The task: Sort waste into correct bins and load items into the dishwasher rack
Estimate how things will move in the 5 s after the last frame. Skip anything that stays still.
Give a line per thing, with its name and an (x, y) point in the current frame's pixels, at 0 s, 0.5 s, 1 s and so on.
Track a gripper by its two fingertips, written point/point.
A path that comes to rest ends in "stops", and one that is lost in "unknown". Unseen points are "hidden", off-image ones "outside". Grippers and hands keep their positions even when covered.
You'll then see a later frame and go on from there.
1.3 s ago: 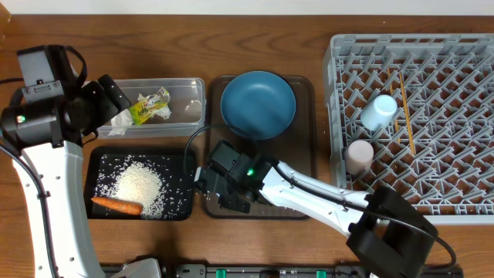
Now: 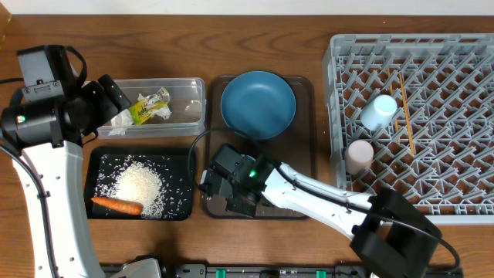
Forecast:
small light blue bowl: (247, 177) (302, 119) (358, 61) (398, 18) (379, 34) (379, 43) (389, 48) (395, 54) (396, 60) stops
robot's right gripper: (234, 199)/(234, 199) (222, 125)/(222, 125) (340, 26)/(340, 26) (398, 11)/(398, 11) (383, 29)/(383, 29) (381, 40)/(381, 40) (397, 45)/(397, 45) (410, 52)/(410, 53) (427, 60)/(428, 64) (439, 65)/(441, 70) (410, 45)/(417, 46)

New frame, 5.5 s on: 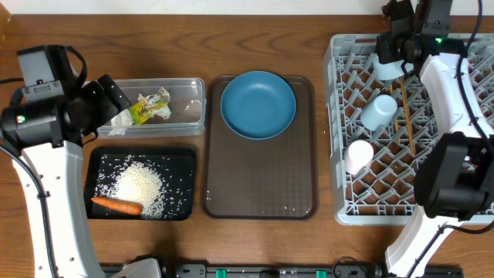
robot's right gripper: (382, 42)/(388, 41) (404, 68)/(410, 67) (405, 40)/(408, 39) (391, 50)/(394, 49) (399, 58)/(402, 57) (407, 40)/(416, 38) (276, 66)/(288, 59) (226, 139)/(235, 126) (227, 144)/(235, 133) (229, 139)/(237, 127) (236, 142)/(239, 137)

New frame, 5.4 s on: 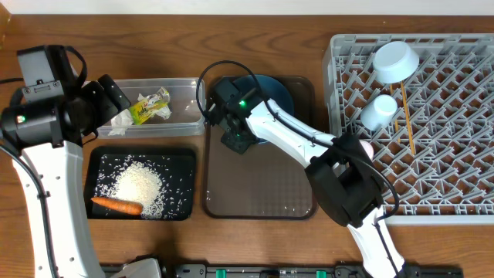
large dark blue bowl: (256, 109) (257, 107) (260, 97) (268, 75) (338, 53) (459, 67) (492, 128) (488, 156) (473, 147) (453, 121) (426, 90)
robot's right gripper: (237, 142)/(241, 137) (233, 136)/(238, 129) (236, 135)/(238, 133) (236, 127)/(236, 127) (305, 50)/(305, 50) (469, 47)/(469, 47) outside (479, 123)/(479, 123) (443, 123)/(443, 123) (425, 106)/(425, 106) (392, 61)/(392, 61)

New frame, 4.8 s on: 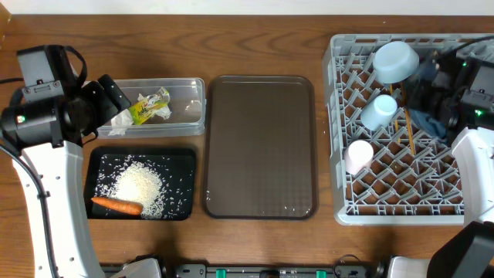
large dark blue bowl: (436, 100) (411, 75) (404, 73) (424, 96) (438, 110) (442, 128) (442, 133) stops
robot's right gripper: (406, 79)/(406, 79) (403, 50)/(403, 50) (409, 74)/(409, 74) (427, 101)/(427, 101) (467, 107)/(470, 109) outside outside outside (430, 42)/(480, 51) (422, 46)/(476, 49) outside

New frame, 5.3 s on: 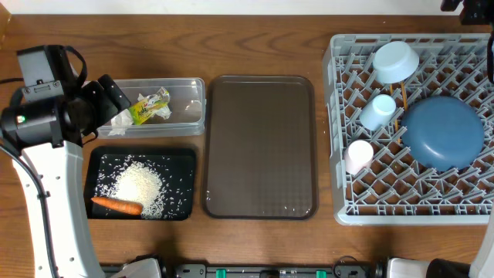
robot's right gripper: outside outside (417, 51)/(469, 57) (414, 58)/(465, 66) (417, 52)/(472, 58) (437, 119)/outside (419, 156)/(474, 165) (395, 143)/(441, 148) (385, 148)/(428, 152) (368, 157)/(411, 156) (364, 159)/(408, 155)

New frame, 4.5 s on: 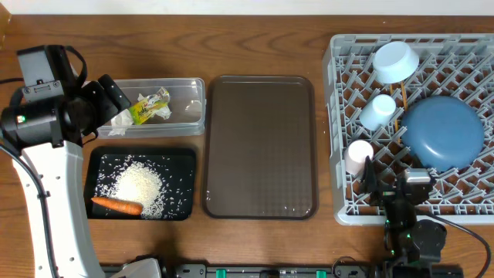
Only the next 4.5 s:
robot's left gripper: (79, 123)/(117, 96) (79, 123)/(117, 96) (79, 123)/(117, 96) (79, 123)/(117, 96) (79, 123)/(117, 96) (79, 123)/(117, 96) (78, 120)/(116, 93) (69, 141)/(121, 122) (78, 164)/(125, 148) (107, 149)/(145, 138)

